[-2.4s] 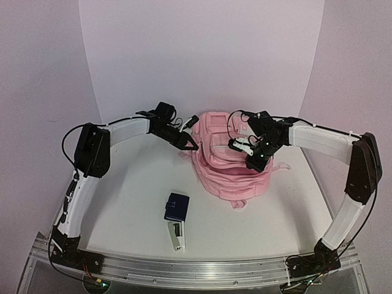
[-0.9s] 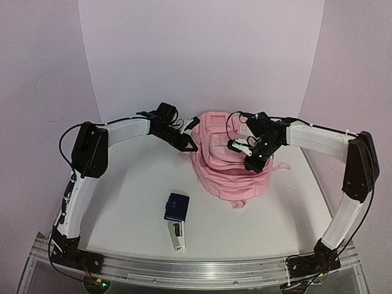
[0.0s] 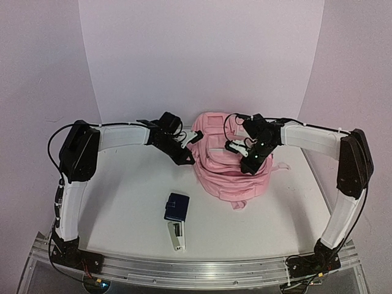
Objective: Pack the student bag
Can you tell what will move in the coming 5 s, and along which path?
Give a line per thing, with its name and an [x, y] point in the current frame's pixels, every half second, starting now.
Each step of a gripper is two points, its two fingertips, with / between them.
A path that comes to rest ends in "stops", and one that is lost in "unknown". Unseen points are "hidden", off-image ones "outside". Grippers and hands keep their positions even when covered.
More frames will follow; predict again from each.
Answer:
pink backpack: [232, 157] [232, 157] [231, 157] [230, 156] [227, 156] [223, 156] stops
robot's left gripper: [193, 163]/[194, 163] [201, 178]/[201, 178] [199, 177]/[199, 177] [197, 175]/[198, 175] [203, 176]/[203, 177] [226, 181]/[226, 181] [235, 181]/[236, 181] [237, 187]/[244, 193] [207, 163]/[218, 168] [200, 157]/[212, 163] [205, 165]/[213, 176]
robot's right gripper: [243, 171]/[243, 171] [240, 171]/[240, 171] [232, 171]/[241, 166] [258, 167]/[268, 169] [248, 173]/[254, 178] [240, 173]/[246, 178] [241, 168]/[247, 172] [244, 173]/[251, 175] [241, 178]/[248, 176] [238, 180]/[243, 179] [242, 177]/[242, 177]

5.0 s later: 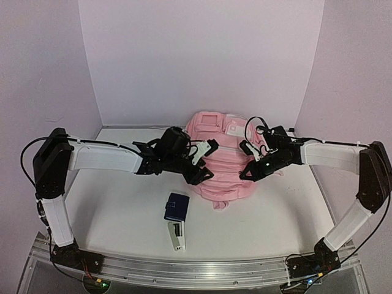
robot's left gripper: [205, 165]/[213, 176] [219, 168]/[222, 180] [223, 170]/[223, 170] [217, 169]/[218, 170] [211, 166]/[214, 175] [225, 167]/[226, 174] [227, 172]/[227, 173] [226, 172]/[227, 173] [226, 171]/[226, 173] [226, 172]/[226, 173] [214, 163]/[220, 177]
robot's right gripper: [242, 177]/[242, 177] [241, 177]/[241, 177] [245, 175]/[245, 175] [250, 176]/[250, 176] [238, 177]/[238, 177] [237, 178]/[237, 178] [240, 177]/[240, 177] [253, 170]/[253, 170] [260, 160]/[260, 160] [263, 155]/[263, 155] [273, 150]/[278, 149]

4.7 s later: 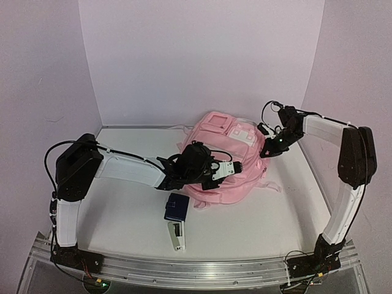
pale green stapler: [177, 235] [177, 235] [177, 235] [177, 235] [177, 235] [177, 235] [177, 235] [177, 235] [179, 233] [186, 210] [191, 176]
robot's left gripper: [225, 171]/[226, 175] [197, 145]/[208, 157] [176, 136]/[186, 138] [179, 148]/[188, 150] [176, 169]/[186, 173] [170, 223]/[183, 232] [143, 223]/[160, 222] [131, 218]/[149, 212] [140, 217]/[159, 213] [142, 211]/[165, 209] [170, 180]/[193, 184]
robot's right gripper: [263, 156]/[263, 156] [273, 140]/[281, 140] [251, 151]/[261, 148] [232, 166]/[242, 155] [229, 169]/[238, 155] [225, 166]/[235, 153] [205, 193]/[215, 187] [184, 233]/[194, 227] [179, 229]/[185, 226] [190, 211]/[190, 211] [193, 148]/[193, 148]

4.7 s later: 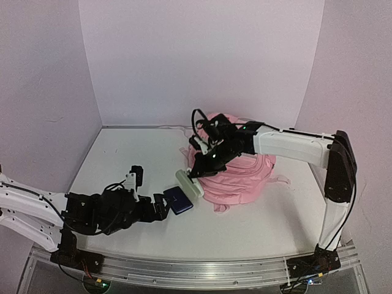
pale green stapler: [190, 184] [191, 169] [192, 154] [192, 156] [190, 159] [188, 161] [187, 163] [186, 165] [186, 167] [188, 168] [198, 164]
robot's left gripper: [150, 200]/[173, 199] [173, 166]/[192, 164] [183, 160]/[195, 155] [189, 161]/[199, 156] [196, 161]/[200, 158] [192, 166]/[197, 163] [192, 166]/[196, 163] [192, 167]/[196, 164] [191, 169]/[195, 166] [192, 168]/[196, 165] [203, 170]/[206, 166]
robot's right gripper: [193, 177]/[193, 177] [193, 147]/[194, 147] [196, 146]/[196, 146] [195, 150]/[196, 150] [192, 151]/[197, 151] [213, 145]/[226, 138] [222, 166]/[232, 149] [227, 163]/[233, 151] [228, 159]/[234, 145] [231, 148]/[231, 147] [221, 143]/[221, 143]

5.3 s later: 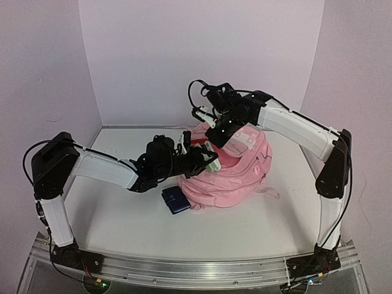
navy blue wallet: [176, 200] [171, 199] [170, 198] [169, 198] [169, 198] [163, 197] stops
pale green stapler: [208, 157] [206, 148] [206, 148] [205, 150] [209, 150] [207, 148] [204, 151] [203, 152] [208, 149] [216, 148] [219, 150]
robot's left gripper: [213, 160]/[216, 155] [210, 150]/[213, 144] [208, 150]/[215, 139] [205, 155]/[212, 145] [211, 151]/[215, 145] [208, 153]/[217, 134] [201, 157]/[212, 144] [196, 158]/[205, 149] [203, 150]/[208, 145] [191, 151]/[209, 140] [161, 130]/[176, 125]
robot's right gripper: [211, 140]/[211, 139] [209, 140]/[209, 139] [210, 131]/[210, 131] [209, 132]/[210, 132] [208, 133]/[209, 133] [210, 129]/[210, 129] [206, 132]/[206, 132] [206, 132]/[206, 132] [206, 134]/[206, 134] [215, 131]/[215, 131] [218, 142]/[218, 141]

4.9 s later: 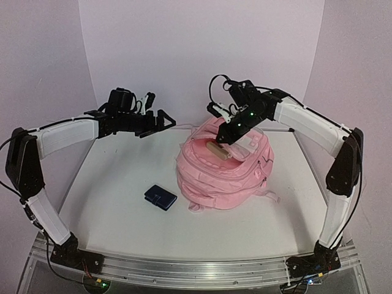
robot's left gripper: [161, 130]/[176, 124] [176, 137]/[182, 145] [182, 143]/[184, 154] [188, 145]/[188, 153] [191, 144]/[190, 151] [188, 152]/[188, 153] [186, 151]/[186, 157] [186, 145]/[186, 153] [191, 146]/[191, 152] [190, 150]/[190, 150] [188, 154]/[188, 154]
robot's right gripper: [218, 141]/[219, 140] [216, 152]/[216, 152] [216, 159]/[216, 158] [216, 159]/[217, 159] [217, 160]/[217, 159] stops

